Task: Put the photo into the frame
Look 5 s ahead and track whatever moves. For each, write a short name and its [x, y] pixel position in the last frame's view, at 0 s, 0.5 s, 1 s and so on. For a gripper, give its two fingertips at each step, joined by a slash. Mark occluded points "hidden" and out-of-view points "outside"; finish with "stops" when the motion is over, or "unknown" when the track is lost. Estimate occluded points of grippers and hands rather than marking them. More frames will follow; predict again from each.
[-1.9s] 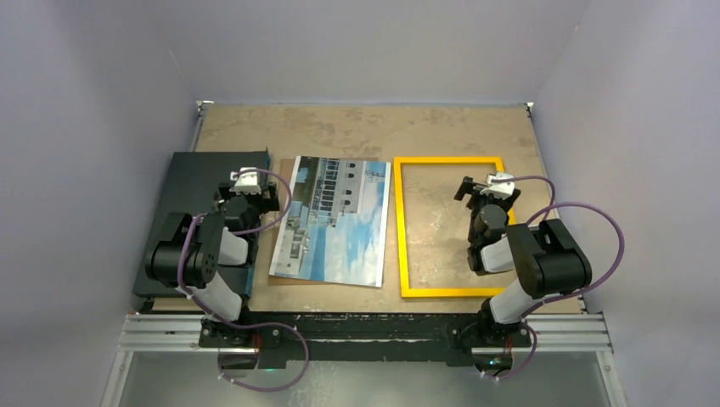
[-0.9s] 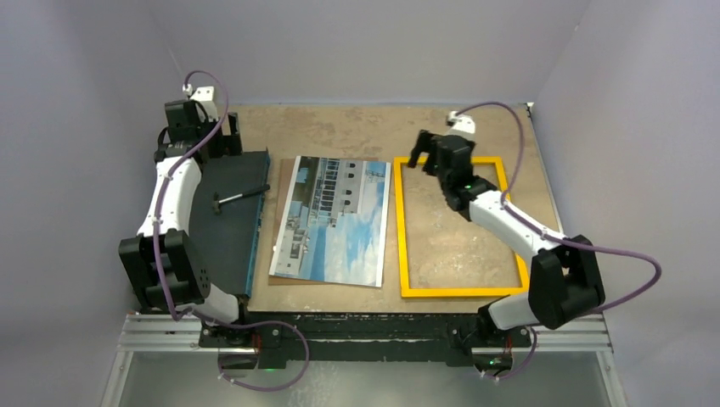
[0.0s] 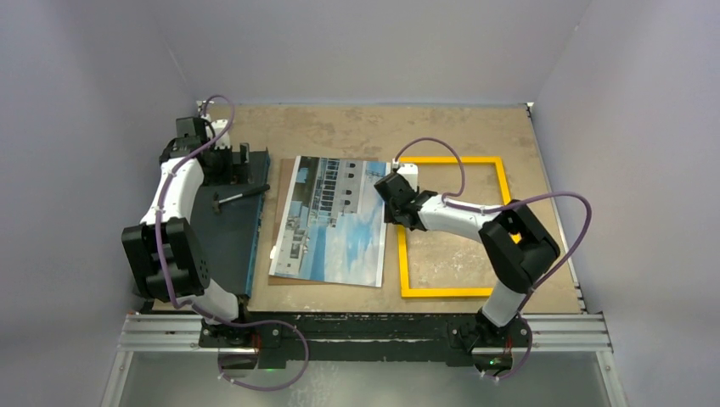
yellow wooden picture frame: [456, 226] [447, 215] [421, 184] [385, 157] [346, 140] [334, 138] [338, 149] [346, 163] [379, 187] [394, 201] [416, 210]
robot's left gripper: [221, 183]/[253, 180] [231, 179]/[262, 178] [261, 177]/[289, 177] [295, 177]/[320, 175] [333, 171]/[354, 169] [335, 179]/[351, 178] [326, 181]/[333, 180] [312, 181]/[319, 180] [327, 191]/[332, 191] [338, 195]/[343, 195] [368, 195]/[373, 196]
robot's right gripper: [393, 214]/[407, 214] [398, 217]/[403, 217] [369, 151]/[375, 152] [347, 132]/[352, 134] [333, 105]/[335, 109] [328, 99]/[329, 103] [349, 107]/[352, 117] [378, 119]/[388, 127] [427, 156]/[439, 163] [444, 180]/[458, 187] [467, 200]/[483, 209]

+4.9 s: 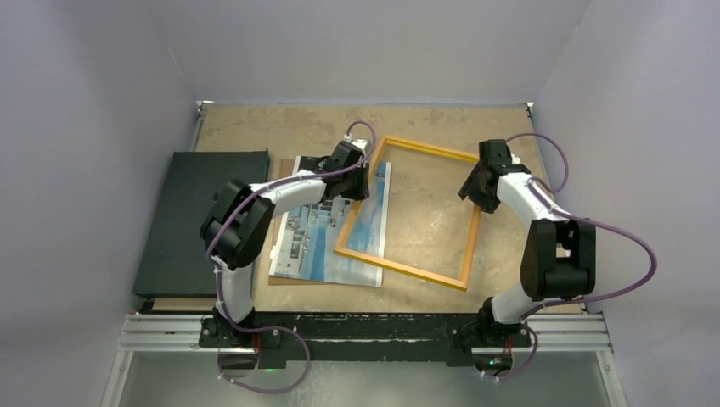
yellow wooden picture frame: [414, 210] [434, 211] [451, 213] [456, 215] [453, 220] [453, 220] [453, 220] [453, 220] [455, 219] [461, 219] [462, 219]
robot's left gripper: [364, 195]/[369, 196] [381, 202]/[386, 203] [397, 209]/[404, 210] [398, 217]/[420, 226] [393, 200]/[418, 215] [341, 143]/[371, 153] [288, 146]/[318, 155] [280, 168]/[309, 179] [274, 169]/[302, 183] [270, 170]/[298, 186] [258, 175]/[283, 194]
robot's right gripper: [464, 198]/[479, 208] [477, 199]/[493, 209] [488, 193]/[512, 206] [486, 183]/[512, 197] [483, 184]/[509, 198] [500, 153]/[526, 172] [385, 187]/[414, 192] [390, 204]/[408, 207] [394, 199]/[411, 202] [400, 191]/[419, 195] [381, 179]/[409, 183]

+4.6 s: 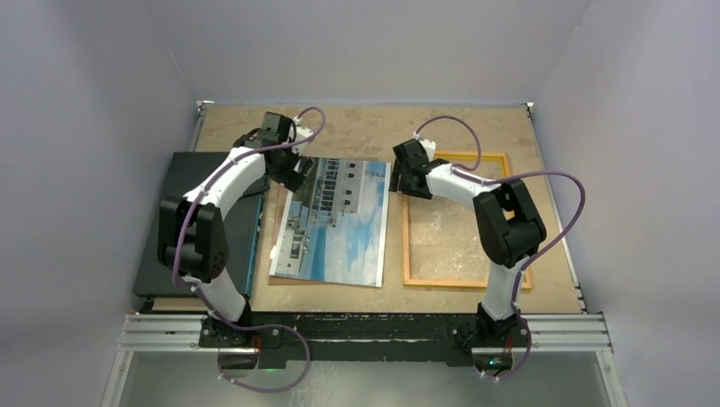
robot's left gripper: [269, 172]/[296, 188] [256, 177]/[280, 196] [261, 176]/[281, 197] [265, 183]/[283, 206] [267, 183]/[284, 205] [269, 184]/[285, 204] [273, 185]/[287, 204] [275, 187]/[288, 204] [284, 189]/[298, 206] [287, 174]/[307, 194] [262, 180]/[278, 198]
robot's right gripper: [398, 188]/[420, 193] [371, 177]/[399, 182] [366, 198]/[394, 203] [363, 203]/[389, 210] [361, 200]/[386, 209] [361, 198]/[385, 208] [360, 197]/[381, 209] [357, 195]/[374, 206] [369, 198]/[373, 200] [374, 187]/[374, 187] [375, 200]/[382, 203]

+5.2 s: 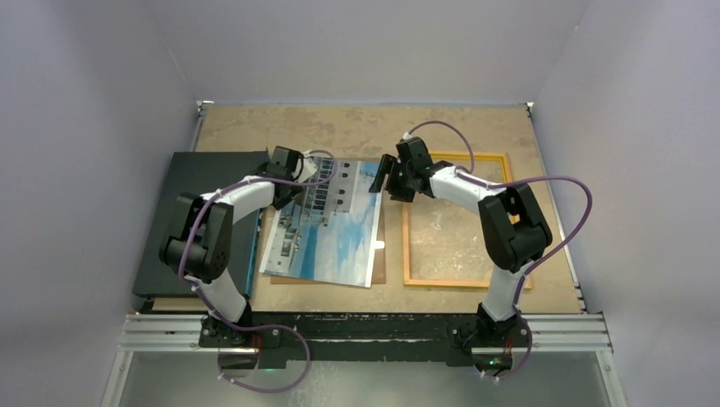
photo of building and sky: [325, 220] [325, 220] [323, 221] [317, 224] [312, 228] [312, 226] [311, 224] [314, 222] [336, 223] stops
clear plastic sheet: [325, 220] [325, 220] [323, 221] [317, 224] [312, 228] [312, 226] [311, 224] [314, 222] [336, 222] [339, 221] [344, 221]
brown backing board: [330, 220] [330, 220] [328, 222] [324, 225] stops
robot's left gripper: [259, 181]/[273, 198] [259, 186]/[273, 202] [262, 187]/[274, 201] [263, 189]/[274, 199] [264, 189]/[272, 198] [264, 189]/[271, 197] [264, 189]/[271, 196] [283, 187]/[290, 195] [304, 194]/[311, 202] [304, 194]/[311, 202] [300, 188]/[309, 198]
robot's right gripper: [372, 190]/[392, 196] [374, 183]/[396, 190] [366, 182]/[387, 190] [358, 183]/[378, 193] [353, 184]/[368, 197] [348, 181]/[359, 193] [336, 194]/[344, 202] [349, 193]/[349, 193] [375, 186]/[378, 190] [380, 187]/[381, 188] [385, 188]/[385, 188]

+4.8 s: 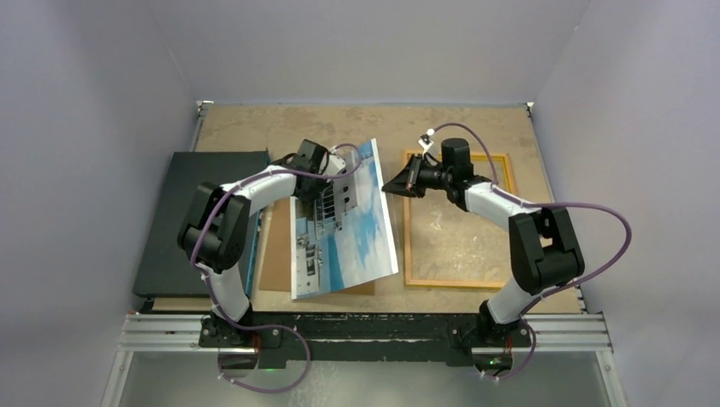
photo of building and sky: [340, 223] [339, 225] [339, 229] [339, 234] [334, 234] [329, 235] stops
clear plastic sheet: [342, 221] [348, 221] [375, 208] [413, 184] [409, 169] [405, 155] [400, 140] stops
robot's left gripper: [302, 191]/[309, 199] [296, 191]/[305, 201] [293, 190]/[302, 201] [289, 184]/[299, 196] [298, 160]/[311, 175] [334, 166]/[351, 181] [328, 145]/[341, 149] [340, 143]/[346, 148] [338, 149]/[345, 153] [338, 153]/[341, 155] [336, 152]/[337, 152]
robot's right gripper: [383, 188]/[383, 188] [389, 187]/[389, 187] [422, 166]/[422, 166] [467, 140]/[467, 140] [469, 145]/[469, 145] [470, 117]/[470, 117] [451, 99]/[451, 99] [447, 100]/[447, 100] [447, 103]/[447, 103] [447, 103]/[447, 103] [449, 109]/[449, 109]

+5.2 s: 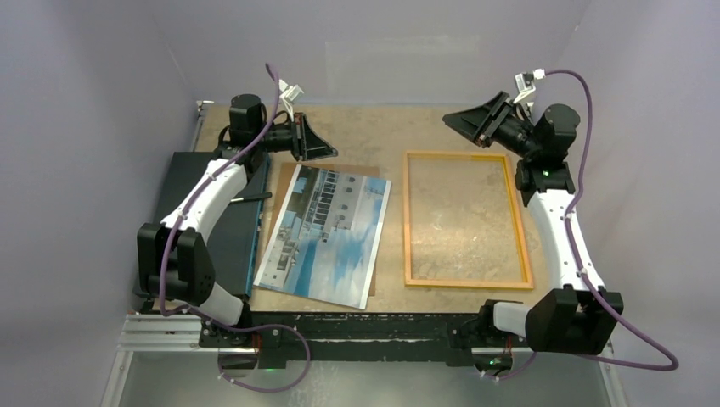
yellow wooden picture frame: [464, 219] [464, 219] [464, 219] [464, 219] [463, 218] [457, 215] [446, 212] stops
clear plastic sheet: [402, 142] [411, 152] [436, 135] [496, 140] [498, 145] [493, 151] [489, 155] [483, 157] [454, 155] [432, 171] [436, 208]
robot's left gripper: [337, 151]/[337, 151] [336, 147]/[339, 149] [347, 173]/[367, 181] [389, 201]/[408, 217] [397, 208]/[412, 221] [393, 200]/[405, 211] [381, 194]/[393, 206] [378, 189]/[396, 207] [351, 114]/[379, 130] [327, 147]/[353, 163] [337, 179]/[356, 198]
robot's right gripper: [444, 117]/[447, 120] [443, 125]/[443, 125] [476, 93]/[476, 93] [520, 110]/[520, 110] [524, 117]/[524, 117] [518, 124]/[518, 124] [511, 132]/[511, 132] [511, 133]/[511, 133] [484, 116]/[484, 116] [453, 153]/[453, 153] [457, 173]/[457, 173]

